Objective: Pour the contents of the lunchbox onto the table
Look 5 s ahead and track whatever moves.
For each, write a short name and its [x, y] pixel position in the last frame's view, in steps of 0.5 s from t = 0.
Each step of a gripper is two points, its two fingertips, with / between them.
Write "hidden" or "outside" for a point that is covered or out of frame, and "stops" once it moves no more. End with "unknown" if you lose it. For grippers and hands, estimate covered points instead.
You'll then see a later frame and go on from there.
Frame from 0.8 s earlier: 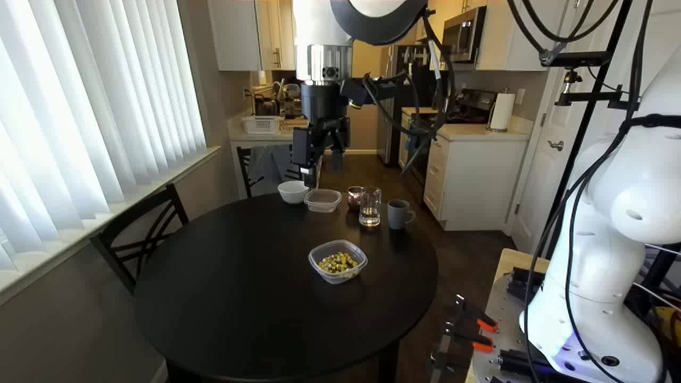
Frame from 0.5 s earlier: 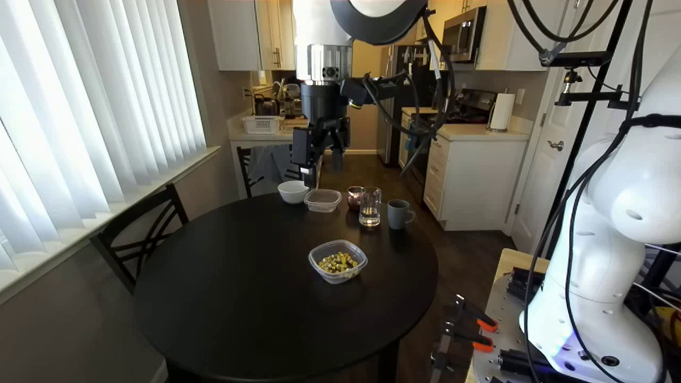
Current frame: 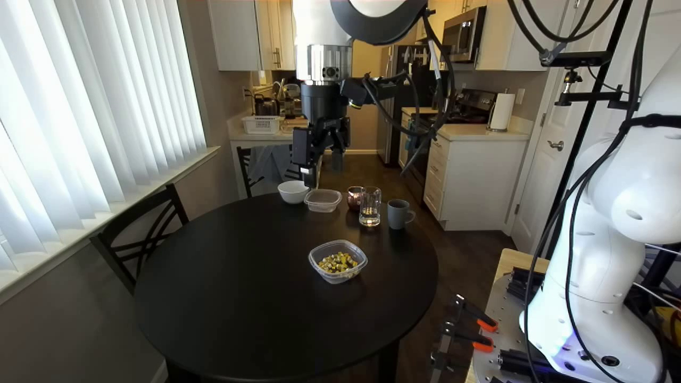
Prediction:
gripper: [336, 171]/[312, 185] [328, 167]/[302, 181] [279, 172]/[252, 185] [283, 189]/[258, 202] [300, 218]/[275, 229] [321, 223]/[298, 234] [322, 226]/[299, 237] [323, 234]/[301, 245] [321, 251]/[299, 263] [317, 258]/[301, 266] [312, 264]/[307, 267]

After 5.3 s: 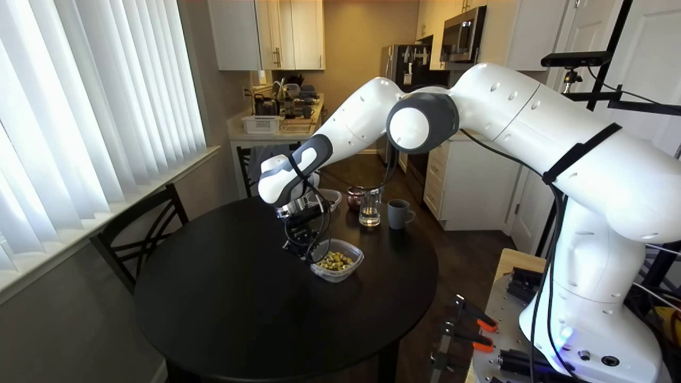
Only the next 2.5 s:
clear plastic lunchbox with yellow pieces: [335, 261] [312, 271] [312, 267] [325, 268] [333, 268] [335, 265]
gripper: [312, 263]/[309, 265] [291, 261]/[289, 262] [287, 249]/[285, 250] [303, 252]/[301, 252] [313, 249]/[310, 248] [306, 240]/[304, 239]

